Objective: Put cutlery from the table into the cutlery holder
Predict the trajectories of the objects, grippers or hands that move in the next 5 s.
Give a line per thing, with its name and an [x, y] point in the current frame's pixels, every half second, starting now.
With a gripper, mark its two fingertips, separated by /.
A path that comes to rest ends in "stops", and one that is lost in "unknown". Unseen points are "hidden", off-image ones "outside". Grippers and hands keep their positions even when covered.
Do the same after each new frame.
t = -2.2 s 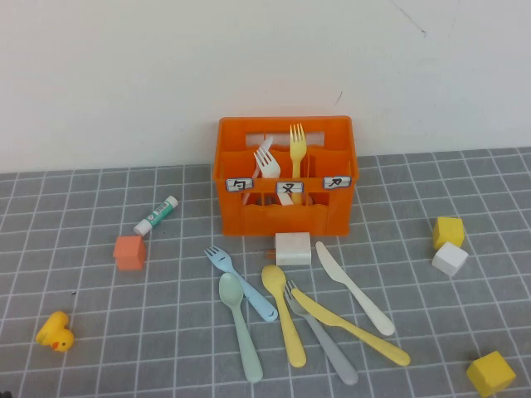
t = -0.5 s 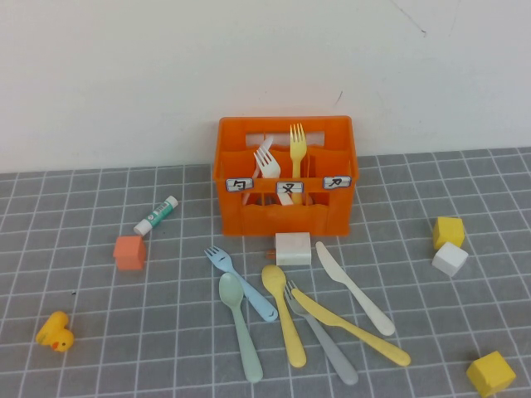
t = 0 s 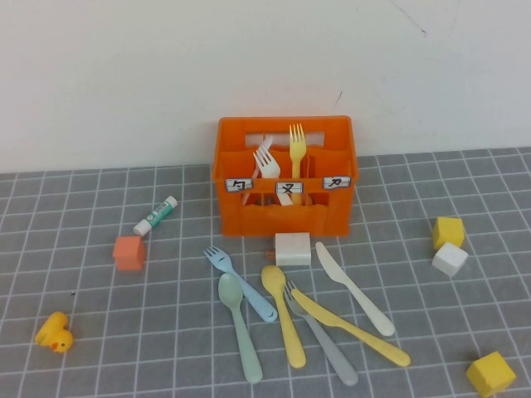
pale green spoon: [240, 325] [240, 325] [240, 325] [240, 325] [240, 325] [240, 325] [232, 326] [217, 302] [214, 167] [228, 135] [236, 130]
robot's left gripper: outside outside [44, 301]/[44, 301] [193, 285]/[193, 285] [221, 319]/[230, 318] [230, 317]/[258, 314] [218, 322]/[241, 322] [214, 320]/[222, 321] [211, 154]/[220, 155] [224, 81]/[230, 81] [233, 107]/[240, 109]

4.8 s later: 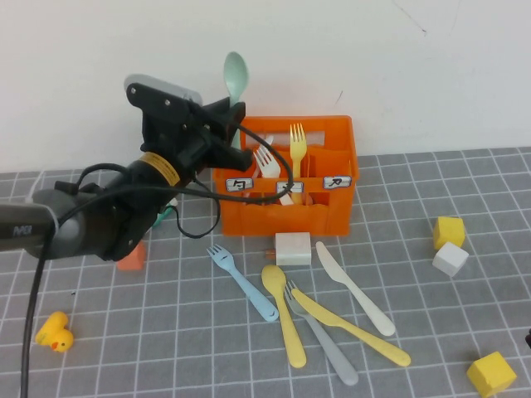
pale green spoon: [236, 115] [237, 152] [237, 174] stops
white plastic knife: [355, 289] [355, 289] [355, 289] [355, 289] [356, 289] [358, 288] [360, 287] [365, 292] [367, 285] [354, 210] [341, 135]
robot's left gripper: [234, 105]/[241, 107] [220, 100]/[244, 107] [150, 55]/[151, 56] [57, 202]/[57, 202] outside outside outside outside outside stops
robot's right gripper: outside outside [523, 328]/[523, 328] [467, 289]/[467, 289] [375, 296]/[384, 280] [338, 288]/[356, 263] [360, 300]/[376, 275] [372, 302]/[379, 291] [387, 325]/[392, 317] [387, 302]/[392, 293] [364, 217]/[370, 207]

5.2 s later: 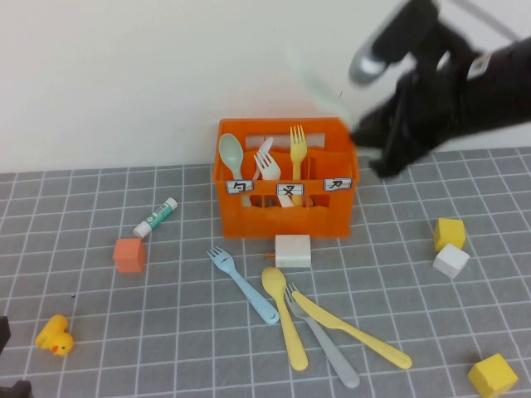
white plastic knife: [336, 105] [349, 59] [355, 54] [331, 75] [332, 99] [320, 146] [327, 171] [335, 172] stops
robot's left gripper: outside outside outside [1, 325]/[1, 325] [1, 325]/[1, 325] [0, 325]/[1, 325] [0, 325]/[0, 325] [1, 326]/[1, 326] [18, 359]/[18, 359] [32, 369]/[32, 369] [33, 358]/[33, 358]
robot's right gripper: [358, 132]/[366, 122] [356, 36]/[368, 29] [352, 76]/[364, 72] [333, 103]/[345, 99] [317, 125]/[327, 120] [312, 138]/[325, 132] [307, 156]/[329, 143] [337, 179]/[338, 177] [359, 320]/[361, 311] [339, 333]/[348, 305] [341, 333]/[346, 312]

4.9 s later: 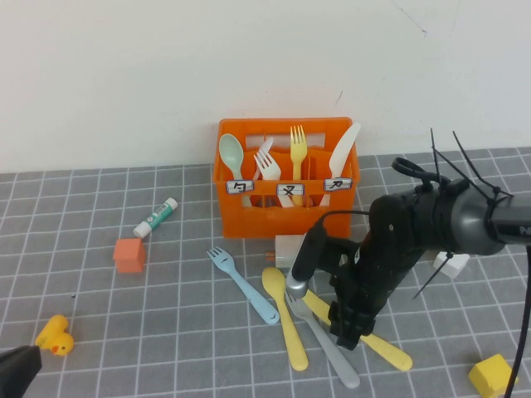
yellow plastic knife: [354, 328] [358, 327] [358, 330] [359, 331] [359, 325] [352, 308] [315, 274] [256, 198] [243, 85] [270, 49] [284, 77]
gray plastic fork: [322, 337] [321, 339] [322, 340] [322, 341] [322, 341] [319, 343] [306, 353] stops
robot's left gripper: [33, 359]/[33, 359] [33, 357]/[33, 357] [33, 354]/[33, 354] [32, 354]/[32, 354] [32, 354]/[32, 354] [32, 353]/[32, 353] [35, 354]/[35, 354] [35, 353]/[35, 353] [36, 350]/[36, 350] stops
robot's right gripper: [339, 333]/[345, 310] [345, 327]/[347, 321] [346, 324]/[348, 312] [364, 337]/[365, 311] [360, 346]/[362, 322] [357, 323]/[359, 316] [320, 281]/[323, 274] [255, 219]/[259, 212] [240, 53]/[247, 50] [278, 42]/[286, 37] [293, 109]/[300, 103]

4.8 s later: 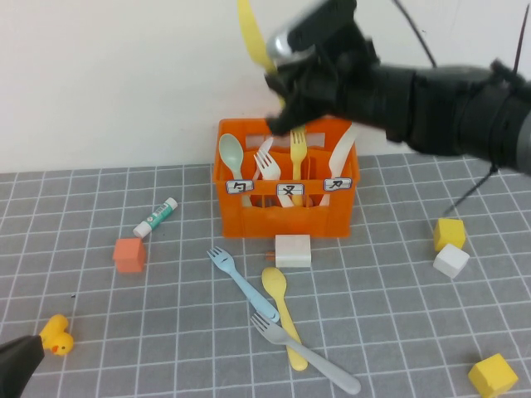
yellow plastic knife: [271, 66] [303, 93] [308, 134] [317, 167] [319, 173] stops
robot's left gripper: [36, 347]/[36, 347] [35, 347]/[35, 347] [35, 347]/[35, 347] [35, 346]/[35, 346] [34, 341]/[35, 341] [16, 323]/[16, 323] [23, 355]/[23, 355] [75, 369]/[75, 369] outside [41, 353]/[41, 353] [28, 396]/[28, 396]
robot's right gripper: [274, 84]/[281, 78] [311, 103]/[317, 97] [305, 147]/[311, 142] [298, 155]/[323, 134] outside [355, 107]/[355, 106] outside outside outside stops

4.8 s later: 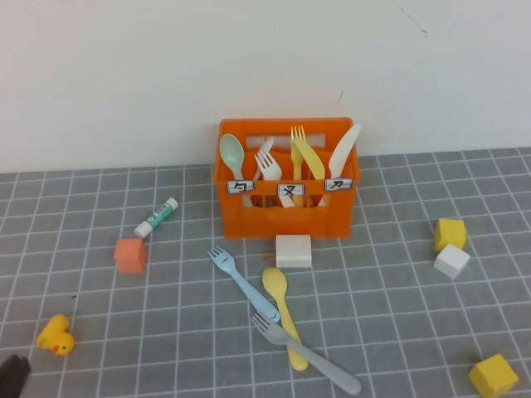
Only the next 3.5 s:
robot's left gripper: [21, 365]/[21, 365] outside stops

